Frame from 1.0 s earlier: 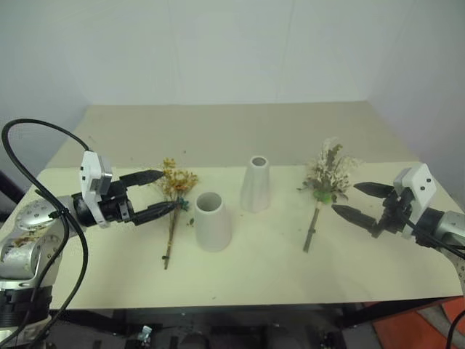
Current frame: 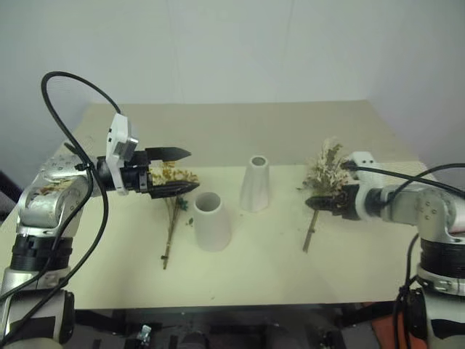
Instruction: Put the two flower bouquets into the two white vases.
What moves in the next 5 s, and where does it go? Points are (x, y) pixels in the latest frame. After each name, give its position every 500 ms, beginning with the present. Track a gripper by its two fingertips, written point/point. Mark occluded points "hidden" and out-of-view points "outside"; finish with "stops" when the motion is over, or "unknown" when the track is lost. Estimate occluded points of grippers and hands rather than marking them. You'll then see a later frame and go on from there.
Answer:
pink and white flower bouquet: (325, 185) (319, 183) (312, 185) (337, 108) (323, 46) (274, 44) (257, 61) (253, 79) (248, 97) (248, 99) (248, 101)
left gripper: (192, 154)/(200, 184) (198, 153)/(203, 184) (191, 148)/(198, 178) (175, 142)/(185, 172) (165, 140)/(177, 168) (164, 144)/(178, 171) (164, 145)/(178, 173) (163, 145)/(177, 173) (164, 151)/(176, 177) (167, 181)/(173, 197) (171, 211)/(171, 216)
right gripper: (312, 198)/(305, 202) (302, 208)/(296, 212) (311, 200)/(310, 204) (320, 148)/(316, 151) (296, 90)/(291, 93) (257, 86)/(252, 89) (244, 108)/(239, 111) (250, 127)/(240, 131) (268, 130)/(242, 144) (276, 143)/(257, 163) (285, 155)/(272, 182)

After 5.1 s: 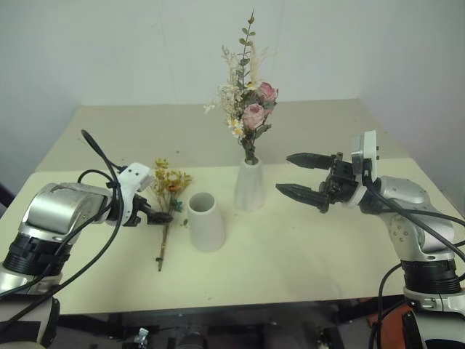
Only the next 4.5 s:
yellow flower bouquet: (169, 204) (169, 204) (165, 188) (154, 123) (153, 57) (178, 72) (198, 95) (202, 125) (208, 167) (209, 165)
left gripper: (171, 217)/(170, 220) (174, 227)/(173, 232) (164, 208)/(163, 211) (158, 159)/(158, 162) (171, 112)/(174, 116) (195, 128)/(198, 131) (210, 147)/(213, 152) (207, 167)/(214, 175) (185, 167)/(198, 191) (155, 182)/(162, 209)
right gripper: (286, 158)/(275, 186) (285, 168)/(281, 201) (285, 171)/(283, 206) (287, 172)/(286, 207) (289, 173)/(288, 208) (291, 176)/(290, 211) (292, 177)/(291, 212) (292, 177)/(291, 212) (294, 177)/(291, 211) (300, 177)/(298, 210)

